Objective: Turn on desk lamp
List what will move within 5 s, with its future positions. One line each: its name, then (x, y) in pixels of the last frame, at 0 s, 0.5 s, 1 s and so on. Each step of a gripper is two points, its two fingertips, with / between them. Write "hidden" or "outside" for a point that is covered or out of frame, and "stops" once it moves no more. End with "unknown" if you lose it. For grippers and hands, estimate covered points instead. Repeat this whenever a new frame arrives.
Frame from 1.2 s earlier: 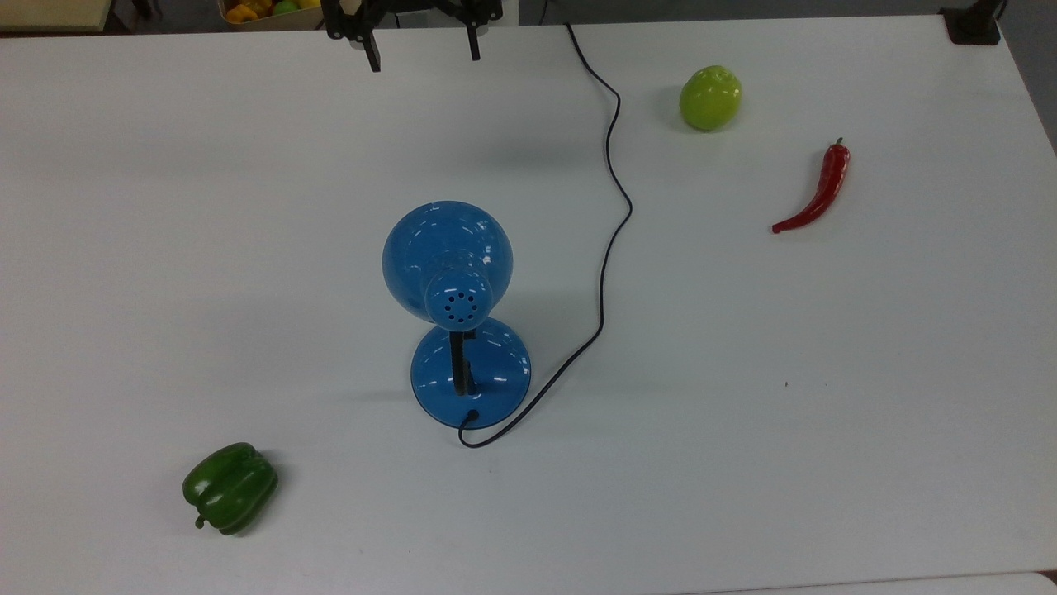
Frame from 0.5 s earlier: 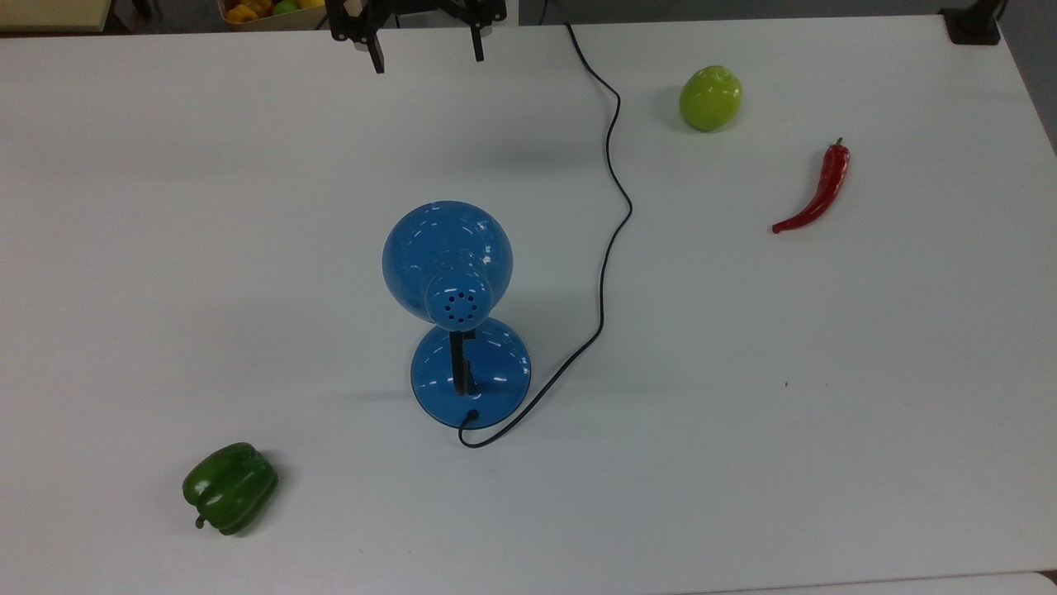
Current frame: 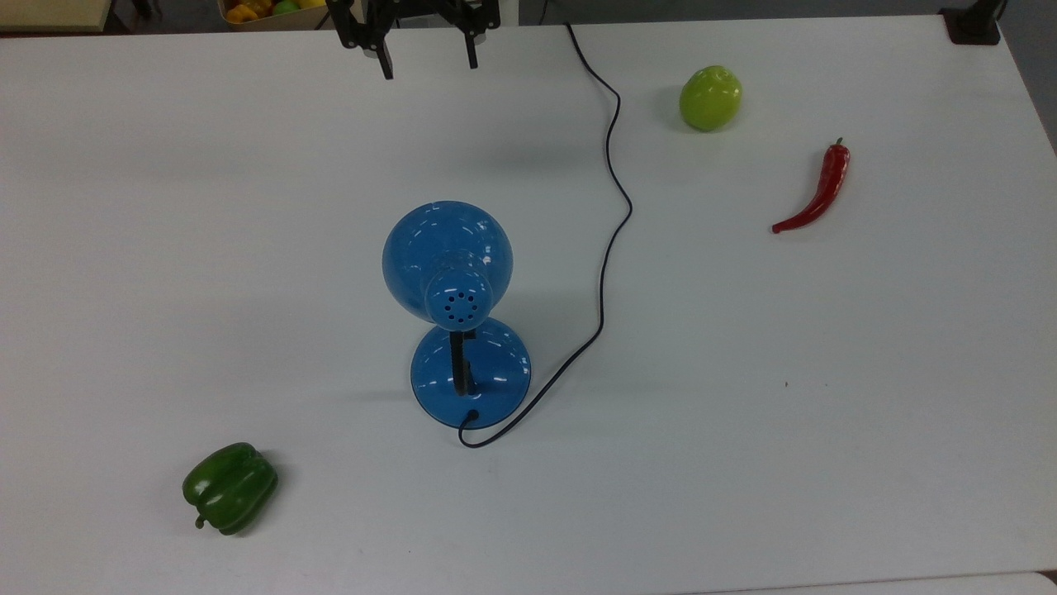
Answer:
black two-finger robot gripper: (390, 78)/(474, 68) (423, 83)/(444, 81) (435, 106)/(443, 106) (445, 169)/(453, 169) (447, 232)/(455, 232) (452, 279)/(460, 279) (461, 307)/(469, 307) (466, 324)/(474, 324) (467, 329)/(474, 329) stops

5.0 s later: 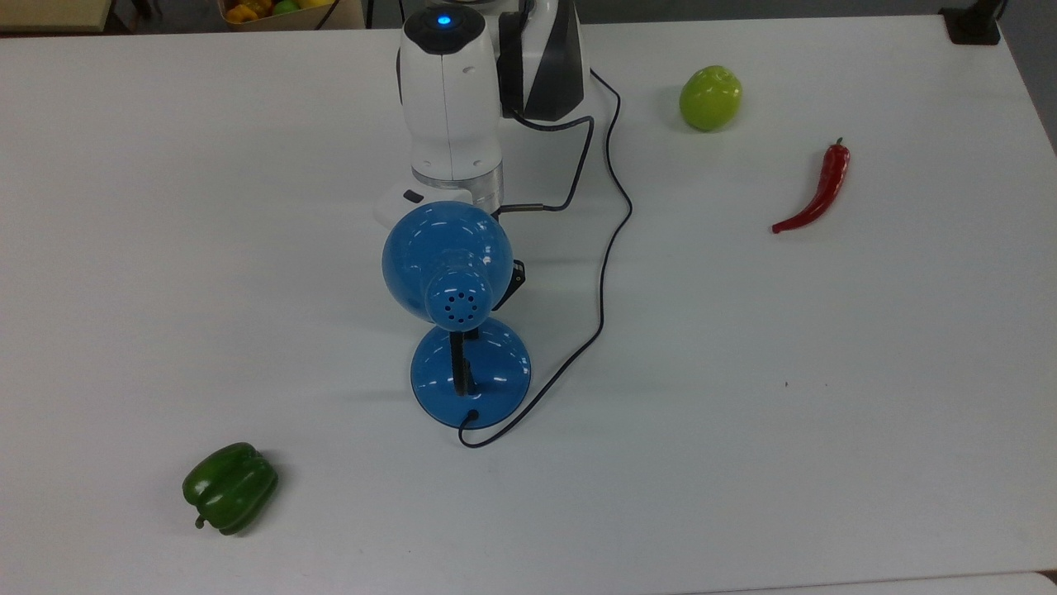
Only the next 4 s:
black two-finger robot gripper: (467, 334)/(474, 334) (467, 336)/(474, 336) (467, 336)/(474, 336) (468, 315)/(477, 315) (470, 272)/(483, 270) (458, 214)/(509, 208) (436, 143)/(522, 136) (416, 65)/(509, 66) (398, 26)/(492, 28)

